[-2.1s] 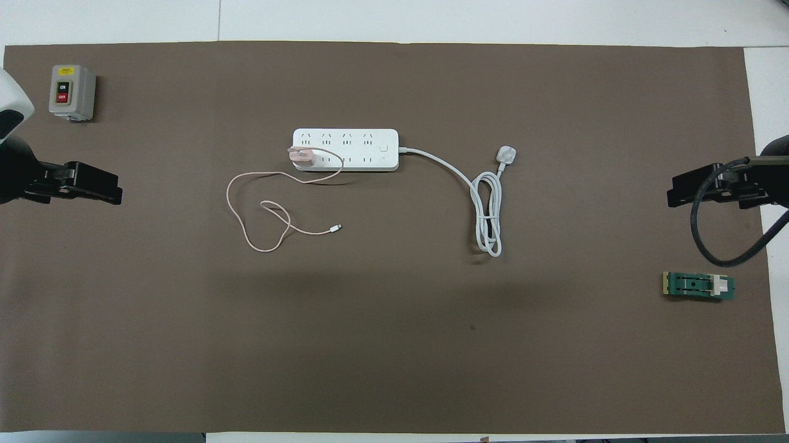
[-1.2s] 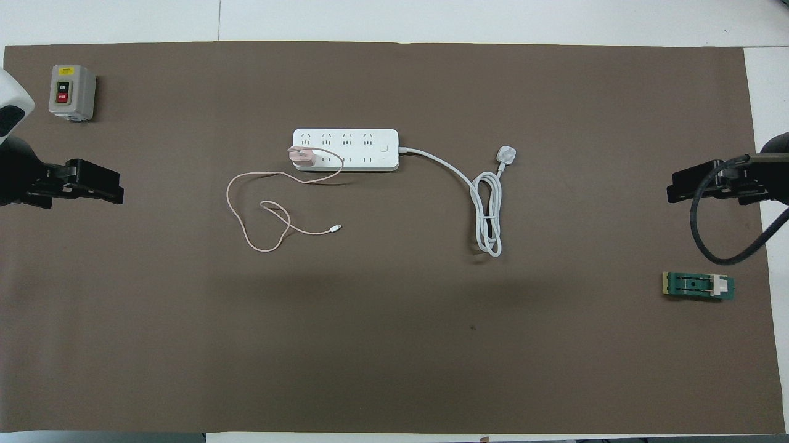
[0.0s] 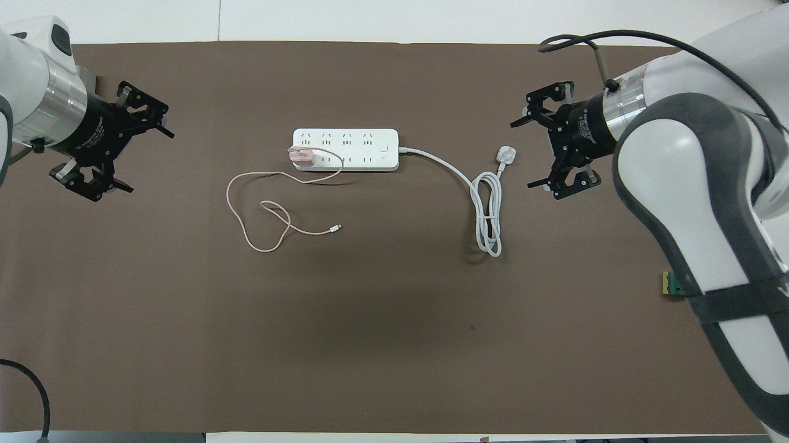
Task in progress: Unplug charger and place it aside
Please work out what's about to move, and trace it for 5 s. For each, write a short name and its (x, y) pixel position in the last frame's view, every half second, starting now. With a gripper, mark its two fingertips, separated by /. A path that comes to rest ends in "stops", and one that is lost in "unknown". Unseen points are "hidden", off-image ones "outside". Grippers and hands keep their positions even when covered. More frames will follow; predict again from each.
robot's left gripper: (165, 137)/(125, 186) (207, 116)/(188, 169) (248, 116)/(242, 165) (278, 119)/(275, 164) (291, 125)/(288, 168) (302, 127)/(298, 170) stops
robot's right gripper: (533, 182)/(517, 127) (474, 175)/(466, 124) (454, 169)/(452, 120) (452, 169)/(451, 119) (442, 173)/(440, 124) (426, 181)/(422, 132) (410, 180)/(402, 136) (399, 166)/(391, 123) (390, 171)/(381, 129) stops

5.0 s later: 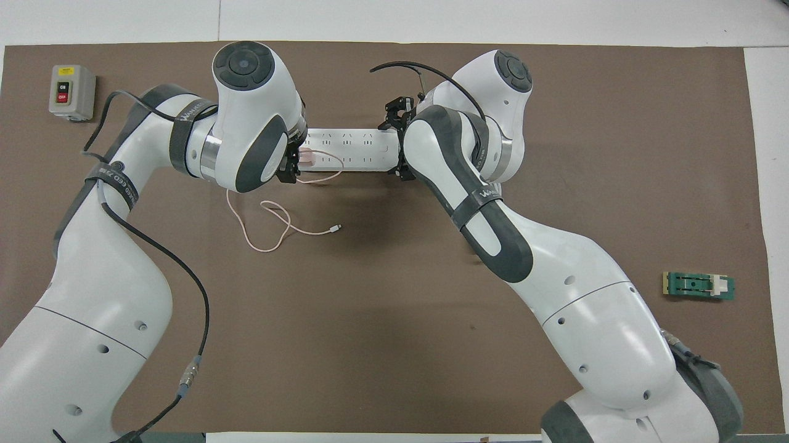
robot's left gripper: (299, 128)/(294, 170) (299, 132)/(295, 168) (299, 142)/(296, 163) stops
robot's right gripper: (392, 170)/(383, 129) (393, 165)/(386, 130) (393, 164)/(389, 150) (394, 164)/(385, 123) (394, 164)/(385, 123) (393, 164)/(386, 123) (394, 163)/(387, 128) (385, 142)/(383, 128) (384, 147)/(382, 127) (389, 159)/(384, 119) (388, 159)/(384, 118)

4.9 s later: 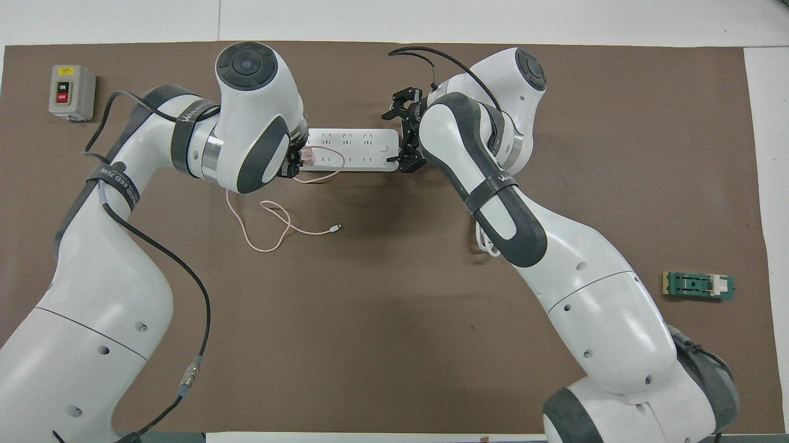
robot's right gripper: (389, 159)/(386, 119) (374, 163)/(370, 122) (364, 168)/(361, 127) (365, 169)/(361, 128) (376, 169)/(371, 129) stops

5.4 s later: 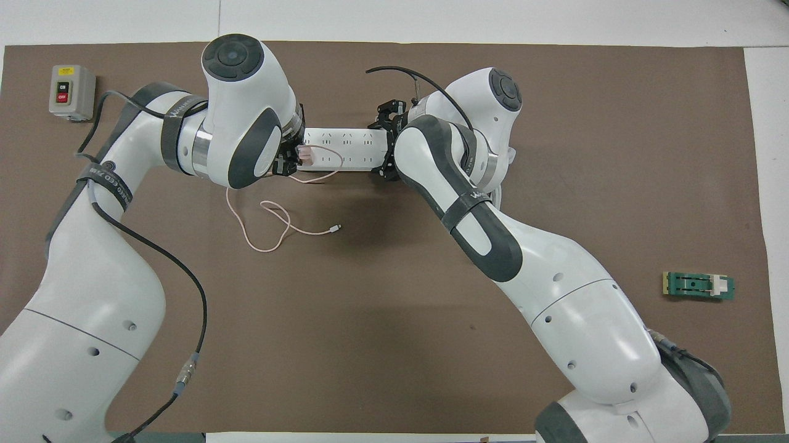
pink charger with cable: (301, 154) (270, 167) (265, 191) (232, 194) (181, 196) (156, 209) (163, 221) (170, 227) (168, 246) (162, 249) (162, 249)
robot's left gripper: (299, 147)/(296, 161) (264, 164)/(261, 182) (268, 180)/(258, 194) (236, 190)/(220, 198) (167, 186)/(150, 190) (162, 206)/(146, 207) (174, 216)/(158, 217) (179, 220)/(163, 221) (166, 222)/(124, 223) (138, 217)/(91, 218) (86, 206)/(28, 216)
robot's right gripper: (375, 168)/(372, 130) (375, 168)/(372, 130) (376, 168)/(372, 128) (374, 162)/(370, 120) (414, 161)/(399, 117) (534, 164)/(493, 130) (631, 172)/(570, 159) (700, 192)/(629, 188) (713, 201)/(642, 198) (706, 199)/(636, 200) (725, 201)/(656, 205)

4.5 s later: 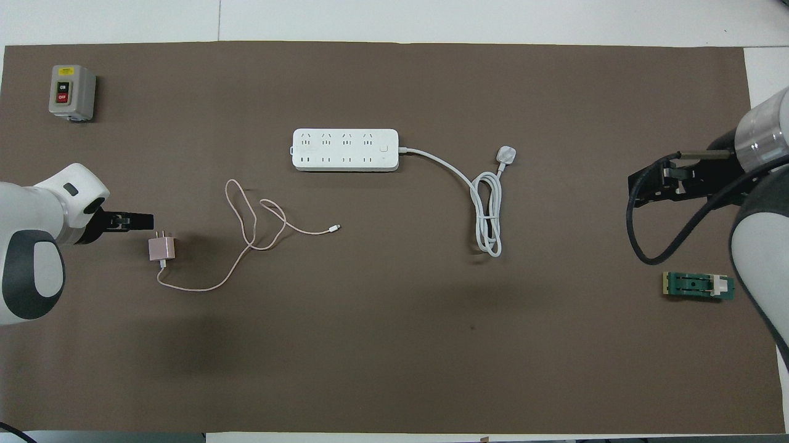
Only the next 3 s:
robot's left gripper: (138, 216)/(90, 218) (85, 206)/(27, 216) (39, 180)/outside (52, 182)/outside (89, 203)/(19, 211) (107, 207)/(38, 208) (107, 208)/(37, 208)
robot's right gripper: (706, 199)/(636, 200) (725, 201)/(656, 205) (727, 212)/(658, 216) (744, 201)/(674, 203) stops

